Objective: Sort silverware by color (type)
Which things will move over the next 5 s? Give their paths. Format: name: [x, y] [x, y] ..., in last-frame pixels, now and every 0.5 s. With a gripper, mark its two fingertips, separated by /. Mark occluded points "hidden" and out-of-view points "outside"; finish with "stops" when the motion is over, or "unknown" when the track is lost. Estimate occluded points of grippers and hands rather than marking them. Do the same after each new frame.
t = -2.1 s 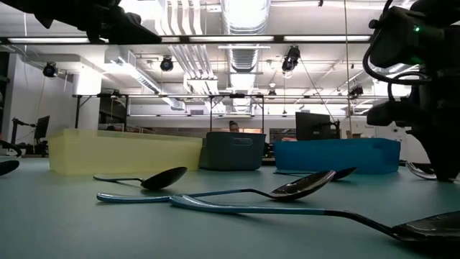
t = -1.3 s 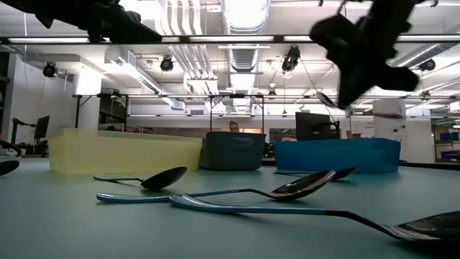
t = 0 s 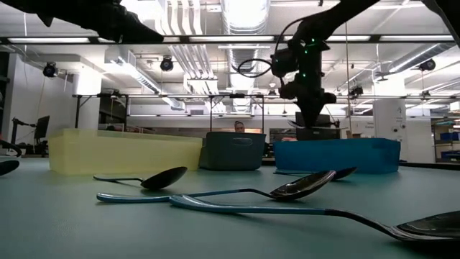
robot's left gripper: [163, 39]/[163, 39] [164, 36]/[164, 36] [164, 34]/[164, 34] [164, 34]/[164, 34] [164, 34]/[164, 34] [164, 36]/[164, 36] [163, 37]/[163, 37] [145, 53]/[145, 53] [100, 55]/[100, 55] outside outside
robot's right gripper: [309, 128]/[309, 128] [320, 149]/[320, 149] [328, 161]/[328, 161] [330, 165]/[330, 165] [326, 165]/[328, 165] [318, 148]/[322, 148] [291, 110]/[293, 111] [284, 93]/[286, 93] [283, 90]/[284, 90] stops

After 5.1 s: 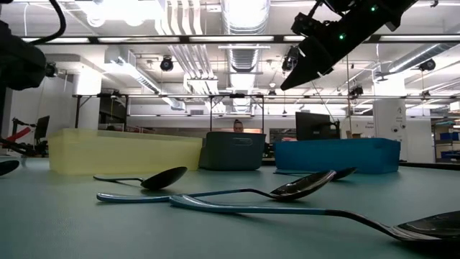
black spoon: [1, 168] [1, 168] [1, 168] [1, 168] [1, 167] hidden [88, 71] [117, 105] hidden hidden hidden
robot's left gripper: outside outside outside outside outside outside [103, 75]/[103, 75] [137, 107]/[137, 107] [135, 138]/[135, 138] [127, 156]/[127, 156] [134, 160]/[134, 160]

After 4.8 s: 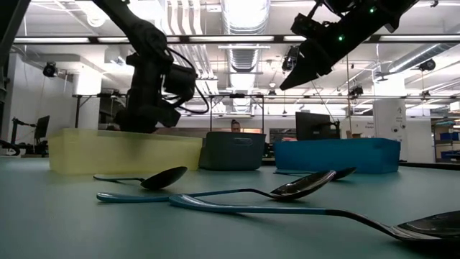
blue-handled black spoon: [144, 179] [144, 179] [144, 179] [144, 179] [144, 179] [144, 179] [144, 179] [144, 179] [144, 179] [139, 179] [147, 156]
robot's left gripper: [133, 159]/[133, 159] [134, 160]/[135, 160] [134, 160]/[135, 160] [137, 150]/[139, 151] [148, 116]/[149, 115] [148, 101]/[145, 100] [141, 121]/[130, 120] [146, 153]/[127, 154] [141, 170]/[121, 174] [135, 181]/[123, 183] [136, 177]/[136, 177]

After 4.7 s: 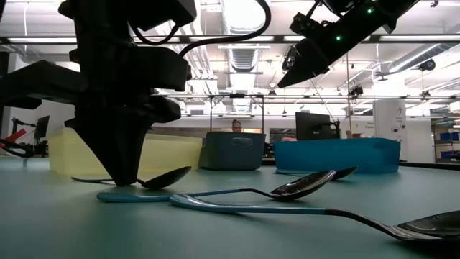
blue-handled black spoon: [135, 179] [154, 140] [184, 70] [197, 49] [197, 51] [196, 54] [202, 58] [207, 63] [221, 73] [239, 77] [238, 76]
robot's left gripper: [133, 181]/[130, 182] [149, 152]/[149, 152] [185, 76]/[185, 76] [200, 42]/[200, 42] [198, 51]/[198, 51] [198, 54]/[198, 54] [204, 57]/[204, 57] [207, 56]/[208, 57] [204, 52]/[208, 55] [199, 35]/[199, 31] [209, 53]/[209, 47]
robot's right gripper: [279, 86]/[280, 86] [279, 86]/[280, 86] [270, 74]/[271, 74] [244, 39]/[245, 41] [223, 32]/[225, 35] [217, 29]/[226, 36] [214, 33]/[219, 37] [216, 37]/[217, 38] [222, 53]/[222, 53] [226, 53]/[226, 54] [220, 48]/[220, 49]

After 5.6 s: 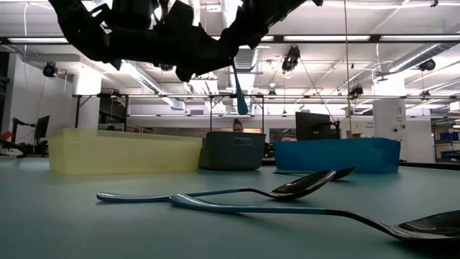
blue-handled black spoon: [236, 74] [234, 75] [232, 75] [225, 66] [217, 55] [215, 50] [216, 50] [217, 53] [222, 70] [221, 96] [220, 121]
robot's left gripper: [231, 61]/[234, 53] [235, 53]/[236, 53] [234, 55]/[234, 55] [227, 59]/[227, 59] [211, 36]/[211, 36] [211, 35]/[211, 35] [212, 33]/[212, 33] [205, 34]/[210, 29] [174, 25]/[183, 23] [159, 31]/[168, 30] [153, 34]/[162, 33]
robot's right gripper: [219, 46]/[219, 46] [219, 46]/[219, 46] [218, 41]/[220, 46] [227, 22]/[229, 27] [226, 43]/[231, 45] [210, 51]/[216, 52] [213, 54]/[213, 54] [218, 59]/[218, 59] [221, 71]/[221, 71] [217, 101]/[217, 101] [218, 129]/[218, 129]

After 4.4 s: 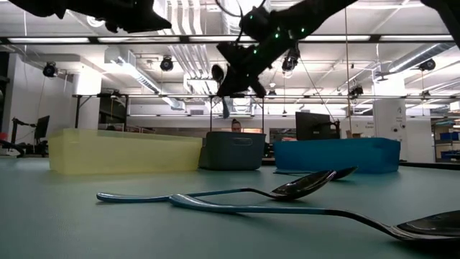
blue-handled black spoon: [221, 91] [220, 116] [219, 135] hidden hidden hidden hidden hidden hidden hidden hidden
robot's left gripper: [161, 27]/[170, 26] [154, 34]/[163, 34] [149, 32]/[158, 32] [147, 31]/[156, 31] [148, 36]/[157, 35] [164, 58]/[167, 53] [191, 47]/[192, 37] [227, 54]/[228, 45] [257, 87]/[257, 85] [285, 114]/[284, 117] [306, 149]/[301, 156]
robot's right gripper: [219, 93]/[219, 93] [217, 124]/[217, 124] [219, 140]/[219, 140] [220, 139]/[223, 141] [214, 115]/[217, 117] [223, 79]/[224, 81] [252, 61]/[252, 63] [271, 25]/[270, 28] [283, 24]/[282, 26] [305, 1]/[303, 4] outside/[312, 2]

